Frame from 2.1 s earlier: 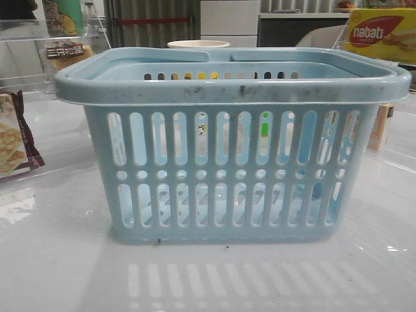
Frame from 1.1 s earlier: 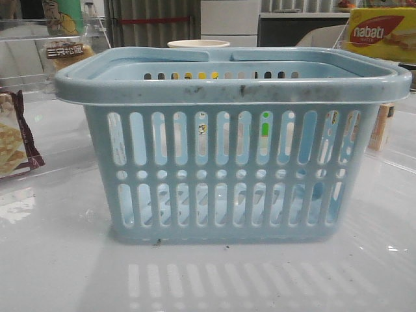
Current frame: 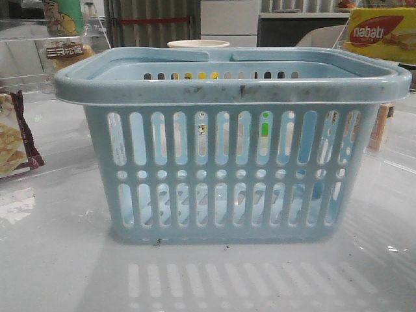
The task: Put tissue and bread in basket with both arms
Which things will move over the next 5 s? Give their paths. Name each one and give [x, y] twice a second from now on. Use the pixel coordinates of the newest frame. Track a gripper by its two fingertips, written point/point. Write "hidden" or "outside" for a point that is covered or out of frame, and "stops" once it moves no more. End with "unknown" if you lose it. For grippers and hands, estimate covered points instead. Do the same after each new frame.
black tissue pack: hidden hidden hidden hidden hidden hidden hidden hidden [260, 106] [290, 196] [290, 196]
right gripper: outside outside outside outside outside outside outside outside [235, 52]/[269, 54] [237, 44]/[283, 39] outside

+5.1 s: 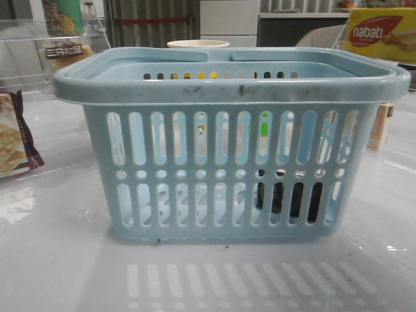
bread in clear wrapper: [68, 60] [68, 60] [68, 60] [69, 59] [66, 42] [61, 21] hidden [207, 121] [202, 163] stops
left gripper: outside outside [56, 43]/[9, 36] [74, 59]/[32, 54] [64, 38]/[41, 34] [53, 9]/[36, 5] outside [212, 75]/[184, 69] outside outside outside

